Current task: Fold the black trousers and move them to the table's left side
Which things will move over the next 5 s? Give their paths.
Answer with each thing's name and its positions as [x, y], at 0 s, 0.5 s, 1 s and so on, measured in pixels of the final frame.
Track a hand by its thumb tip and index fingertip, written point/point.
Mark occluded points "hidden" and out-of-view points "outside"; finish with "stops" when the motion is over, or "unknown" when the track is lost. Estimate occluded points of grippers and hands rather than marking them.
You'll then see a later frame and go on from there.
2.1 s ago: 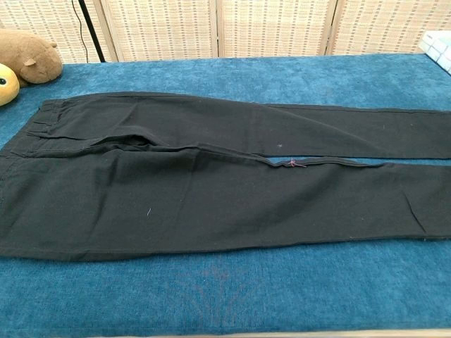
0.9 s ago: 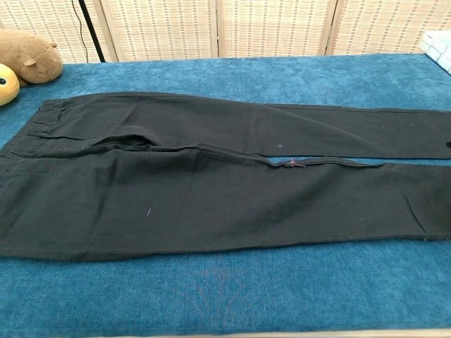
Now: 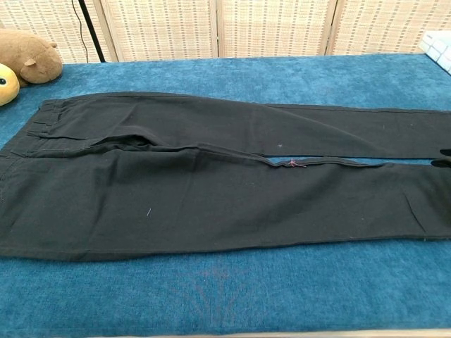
right robot hand: [450, 217]/[431, 163] [450, 214]/[432, 162] [450, 209]/[437, 168] [450, 201]/[445, 180] outside outside outside outside outside outside outside

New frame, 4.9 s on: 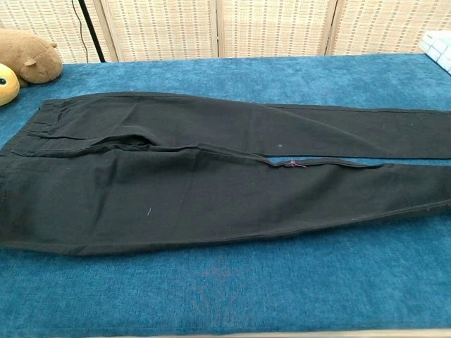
black trousers: [203, 172] [203, 172] [203, 173] [203, 163] [210, 150] [208, 135] [200, 126] [197, 122] stops
left robot hand: outside outside outside outside outside outside [19, 65]/[23, 59] [30, 58]/[32, 53] [33, 61]/[35, 56] [36, 61]/[38, 55] [30, 55]/[32, 49]
right robot hand: outside outside outside outside outside [438, 115]/[436, 106] [439, 106]/[438, 97] [440, 103]/[439, 95] [437, 102]/[436, 93] [442, 118]/[431, 66] outside

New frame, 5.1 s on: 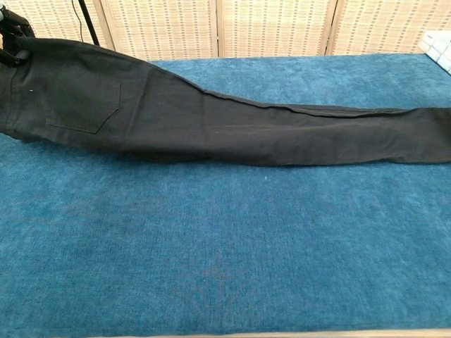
black trousers: [195, 123] [200, 128] [218, 134] stops
left robot hand: [28, 54]/[30, 48] [40, 71]/[42, 58] [38, 88]/[47, 36] [2, 137]/[26, 64] [0, 153]/[17, 91] [3, 162]/[19, 121] [17, 160]/[34, 126] [23, 159]/[38, 128] [24, 152]/[40, 128] [13, 125]/[35, 121] [14, 121]/[25, 118]

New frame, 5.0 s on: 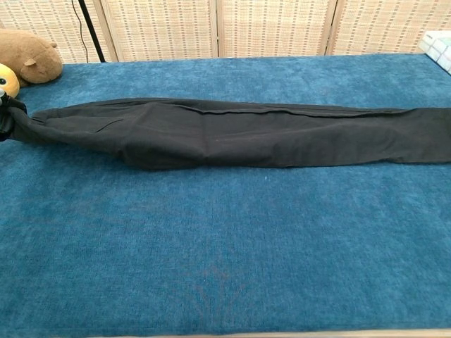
black trousers: [221, 135] [199, 139] [161, 142] [151, 113] [125, 106] [97, 108] [84, 128] [80, 145] [100, 137] [152, 129] [191, 130]
left robot hand: [14, 121]/[25, 118] outside outside outside outside outside outside outside outside outside [237, 6]/[248, 0]

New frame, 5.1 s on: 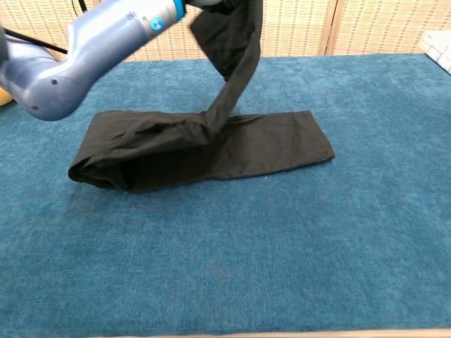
black trousers: [196, 131] [203, 145] [204, 147] [204, 147] [204, 147] [204, 148] [205, 150] [205, 150] [199, 150] [150, 153] [91, 160]
left robot hand: [237, 6]/[248, 0] [257, 5]/[275, 0] [201, 32]/[223, 2] [96, 112]/[139, 36] [68, 163]/[114, 101] [82, 175]/[124, 127] [88, 173]/[118, 145] [92, 165]/[113, 147] [87, 160]/[105, 147] [30, 154]/[48, 141] outside

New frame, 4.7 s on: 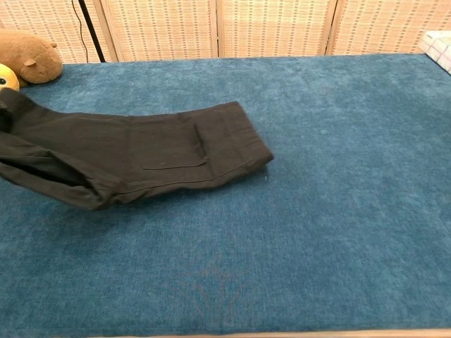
black trousers: [114, 154] [71, 165] [80, 167] [108, 162] [129, 159] [137, 160] [138, 161] [138, 161] [139, 161] [141, 162] [144, 163]
left robot hand: [0, 151]/[2, 135] outside outside [100, 115]/[125, 97] [153, 132]/[171, 119] [185, 144]/[245, 101] [169, 108]/[224, 29] [71, 113]/[94, 80] [39, 178]/[77, 143] [66, 189]/[101, 159] [79, 193]/[112, 165]

